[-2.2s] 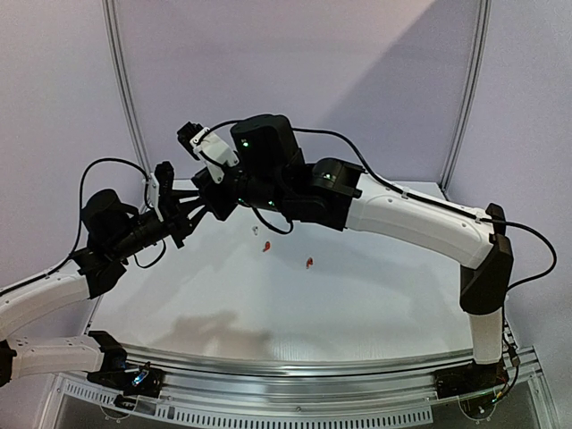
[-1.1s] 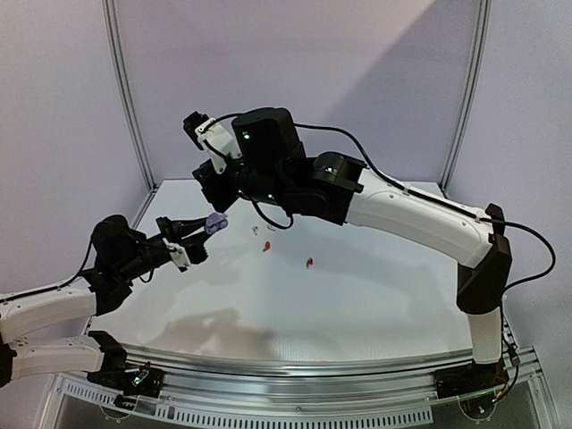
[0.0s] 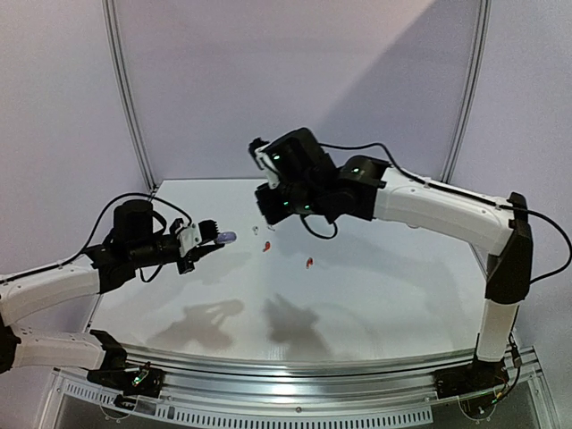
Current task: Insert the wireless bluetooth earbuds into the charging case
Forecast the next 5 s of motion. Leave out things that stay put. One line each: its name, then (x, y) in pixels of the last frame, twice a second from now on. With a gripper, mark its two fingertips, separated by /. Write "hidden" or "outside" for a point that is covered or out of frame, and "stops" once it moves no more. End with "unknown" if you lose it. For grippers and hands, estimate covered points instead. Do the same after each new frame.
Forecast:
purple charging case: (225, 238) (222, 244) (219, 256) (219, 263) stops
pink charging case: hidden hidden hidden hidden (413, 222) (413, 221) (412, 221) (412, 221) (387, 190) (342, 137) (297, 109)
robot's left gripper: (220, 236)/(222, 244) (217, 242)/(220, 242) (217, 262)/(220, 259) (209, 271)/(222, 254) (189, 270)/(211, 255) (176, 233)/(200, 226) (177, 236)/(201, 229) (179, 234)/(202, 227) (178, 206)/(197, 212) (229, 158)/(245, 190) (253, 114)/(273, 142)
robot's right gripper: (261, 198)/(269, 194) (350, 213)/(389, 212) (381, 231)/(419, 240) (369, 237)/(407, 244) (399, 216)/(432, 224) (401, 211)/(428, 214) (401, 221)/(422, 224) (404, 221)/(418, 223) (412, 186)/(427, 191) (353, 112)/(367, 124) (274, 111)/(286, 125)

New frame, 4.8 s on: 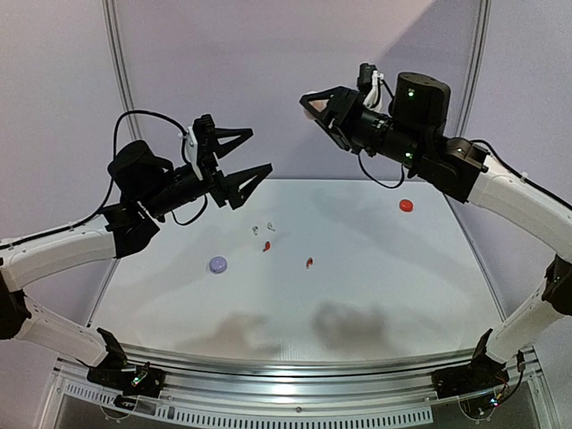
pink charging case: (315, 105) (281, 109) (267, 116) (261, 126) (259, 138) (264, 156) (269, 174) (291, 167) (287, 167) (258, 166) (254, 166)
robot's left gripper: (251, 132)/(270, 166) (254, 112)/(272, 134) (253, 111)/(268, 127) (254, 115)/(261, 121) (249, 148)/(252, 156) (251, 184)/(250, 193) (264, 171)/(263, 178) (287, 165)/(288, 171) (292, 165)/(293, 171) (249, 159)/(247, 165) (251, 161)/(250, 167)
robot's right gripper: (303, 101)/(314, 115) (262, 113)/(272, 127) (247, 115)/(258, 129) (246, 113)/(260, 128) (300, 126)/(323, 130) (303, 178)/(327, 162) (310, 191)/(331, 158) (342, 172)/(358, 144) (334, 161)/(334, 143) (263, 172)/(269, 159) (257, 165)/(258, 159)

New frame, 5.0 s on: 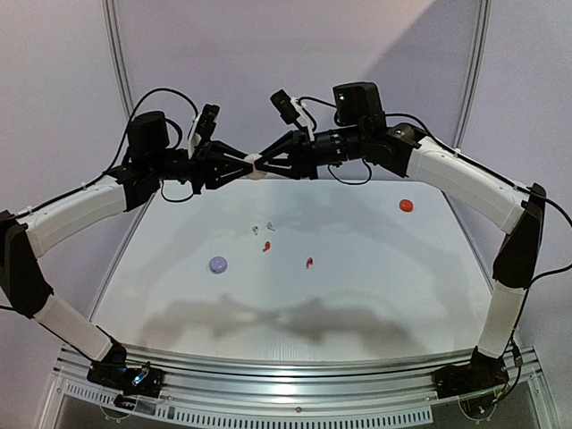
pink charging case: (255, 166) (255, 167) (249, 158) (244, 157) (241, 156) (242, 158) (244, 163) (246, 168) (238, 172) (221, 171) (217, 174)
robot's left gripper: (252, 162)/(250, 167) (252, 160)/(250, 168) (247, 170)/(246, 185) (246, 167)/(245, 173) (246, 164)/(244, 171) (245, 165)/(245, 171) (247, 171)/(247, 178) (247, 176)/(247, 184) (239, 182)/(241, 186) (219, 180)/(223, 183) (216, 183)/(220, 187)
robot's right gripper: (257, 165)/(259, 160) (258, 165)/(259, 162) (252, 157)/(253, 153) (246, 156)/(248, 151) (246, 156)/(247, 151) (244, 160)/(249, 147) (246, 163)/(253, 150) (244, 162)/(253, 148) (250, 119)/(264, 111) (277, 164)/(294, 165) (264, 217)/(279, 218)

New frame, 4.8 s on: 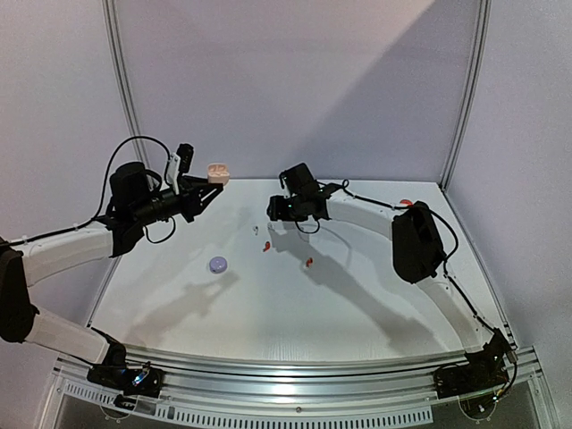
pink charging case: (218, 174) (214, 175) (212, 176) (211, 176) (211, 176) (208, 176) (204, 176) stops
robot's left gripper: (217, 183)/(221, 187) (214, 185)/(218, 188) (211, 186)/(215, 189) (210, 186)/(214, 189) (210, 186)/(214, 189) (208, 185)/(212, 188) (203, 185)/(208, 188) stops
robot's right gripper: (268, 211)/(284, 212) (264, 225)/(276, 225) (269, 230)/(275, 229) (268, 232)/(268, 232) (269, 231)/(277, 229) (257, 201)/(269, 203) (260, 212)/(268, 217) (263, 219)/(268, 221) (267, 229)/(272, 231) (269, 232)/(279, 233) (264, 229)/(276, 226)

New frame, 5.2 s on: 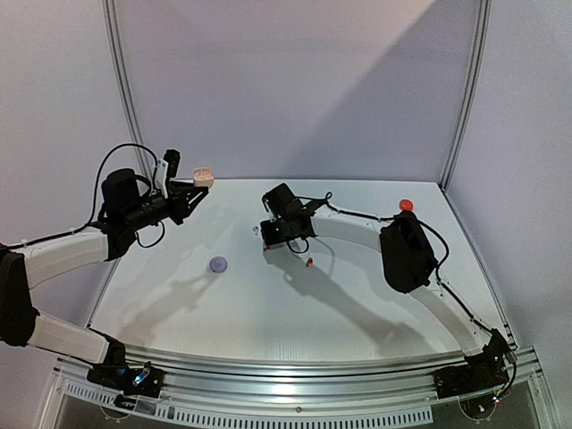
white earbud: hidden hidden (270, 232) (270, 232) hidden hidden hidden hidden hidden hidden (294, 259)
robot's right gripper: (265, 235)/(275, 233) (271, 233)/(274, 233) (284, 241)/(284, 241) (275, 225)/(279, 224) (262, 220)/(275, 218) (268, 232)/(276, 230) (269, 233)/(272, 232) (280, 242)/(281, 242) (288, 260)/(288, 260) (290, 263)/(294, 262) (290, 235)/(296, 235)

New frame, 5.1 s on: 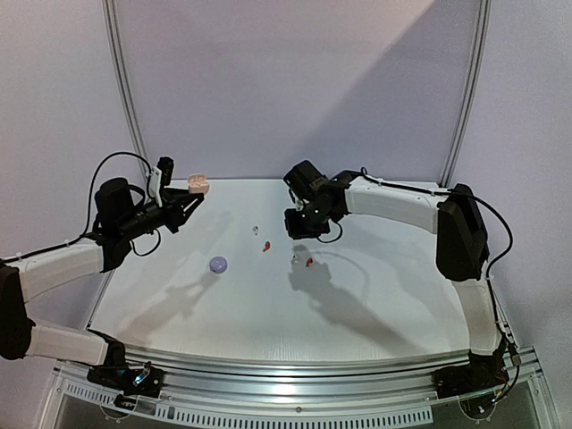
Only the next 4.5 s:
pink charging case: (198, 185) (198, 186) (198, 186) (198, 186) (198, 186) (198, 185) (195, 175) (190, 156) (180, 160) (187, 163)
white earbud: (294, 259) (294, 258) hidden hidden hidden hidden hidden (262, 157) (219, 138) (203, 141)
robot's left gripper: (198, 193)/(202, 197) (198, 194)/(202, 197) (198, 194)/(202, 197) (198, 194)/(202, 198) (198, 195)/(202, 198) (197, 195)/(202, 198) (195, 186)/(199, 189) (192, 166)/(196, 170) (183, 172)/(188, 177) (191, 172)/(196, 178)
robot's right gripper: (291, 235)/(298, 234) (287, 249)/(299, 247) (292, 256)/(302, 255) (293, 257)/(300, 256) (293, 257)/(298, 256) (292, 254)/(297, 253) (284, 200)/(289, 200) (261, 149)/(265, 148) (212, 120)/(217, 117) (198, 128)/(203, 125)

